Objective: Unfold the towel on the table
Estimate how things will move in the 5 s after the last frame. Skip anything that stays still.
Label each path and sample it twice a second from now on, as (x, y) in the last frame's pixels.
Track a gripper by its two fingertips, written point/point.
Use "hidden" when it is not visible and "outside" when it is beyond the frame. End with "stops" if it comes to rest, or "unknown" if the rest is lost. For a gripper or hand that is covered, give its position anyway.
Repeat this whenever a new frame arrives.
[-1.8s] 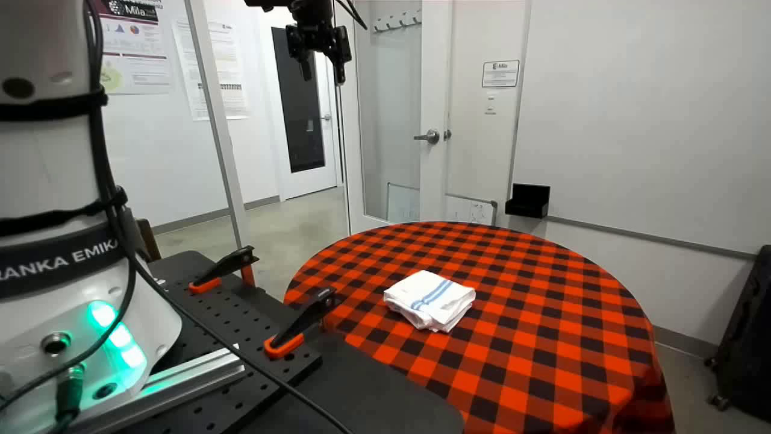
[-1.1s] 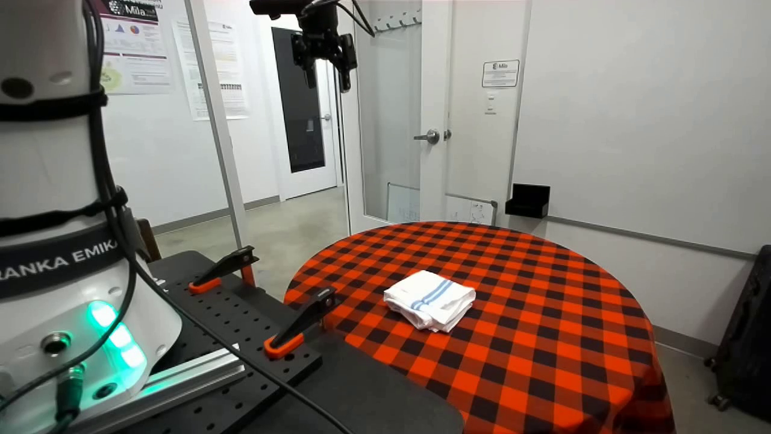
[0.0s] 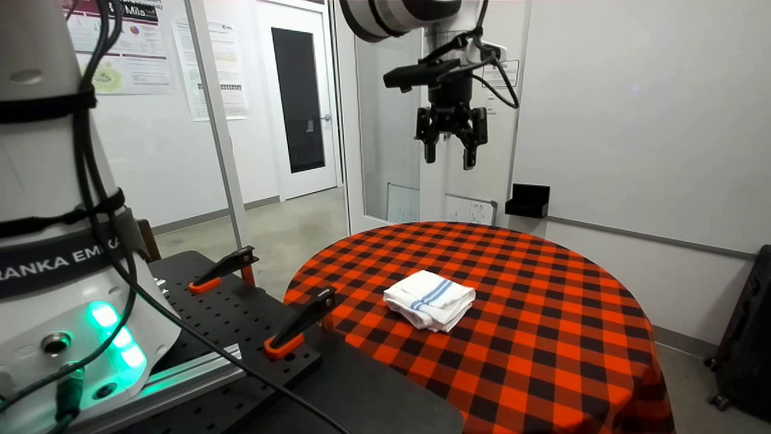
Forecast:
gripper: (468, 169)/(432, 164) (491, 220)/(457, 209) (496, 252)/(465, 237) (493, 272)/(463, 255) (489, 292)/(459, 273) (485, 294)/(455, 274) (490, 292)/(459, 272) (497, 292)/(466, 273) (500, 294)/(470, 274) (499, 295)/(469, 275) (481, 318)/(452, 296)

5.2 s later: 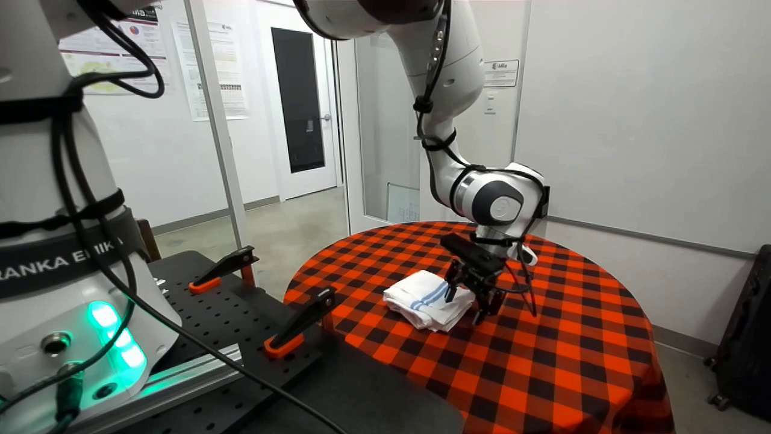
white towel with blue stripes: (430, 300) (429, 300) (430, 300) (432, 300) (433, 300) (434, 300) (434, 300) (434, 300) (435, 298) (446, 288) (461, 278)
gripper: (475, 325)/(449, 304) (462, 321)/(452, 312) (459, 313)/(457, 311) (464, 303)/(460, 300) (462, 292)/(459, 290) (459, 294)/(456, 292) (464, 301)/(447, 290) (454, 299)/(452, 298) (467, 277)/(466, 277) (487, 244)/(485, 243) (507, 220)/(505, 219)

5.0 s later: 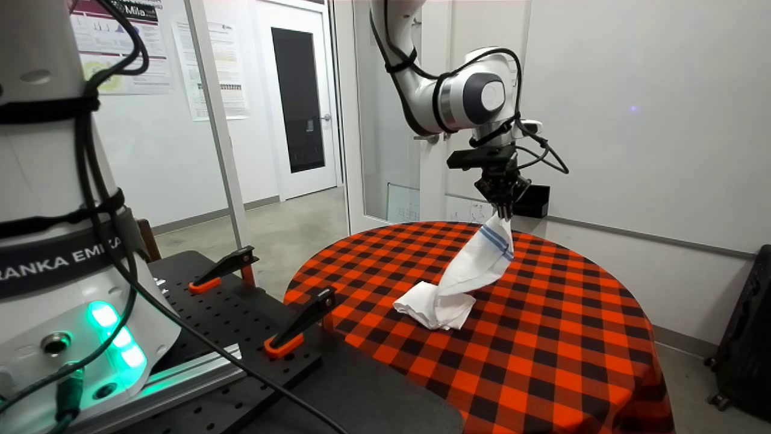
white towel with blue stripes: (461, 278) (474, 272) (486, 264) (505, 252) (532, 231) (603, 203) (659, 173) (698, 181) (701, 201) (617, 213) (552, 285)
gripper: (507, 220)/(505, 219) (531, 193)/(528, 193) (544, 171)/(542, 171) (563, 138)/(560, 138) (594, 104)/(591, 105) (658, 29)/(654, 31) outside outside outside (613, 48)/(610, 50) (512, 133)/(510, 134)

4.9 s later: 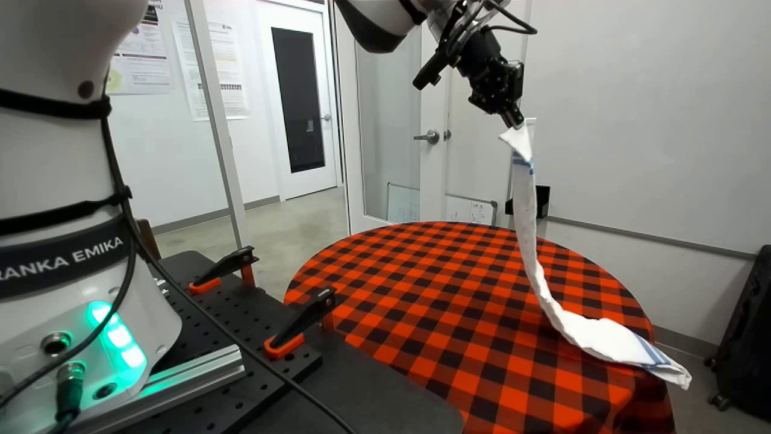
white towel with blue stripes: (555, 283) (533, 296) (506, 309) (492, 308) (455, 306) (434, 309) (426, 313) stops
gripper: (519, 127)/(517, 128) (459, 167)/(457, 167) (401, 201)/(399, 201) (372, 217)/(370, 217) (336, 218)/(334, 218) (322, 221)/(317, 219) (327, 220)/(303, 211) (365, 217)/(332, 208) (421, 221)/(387, 215) (458, 220)/(425, 209) (475, 222)/(440, 211)

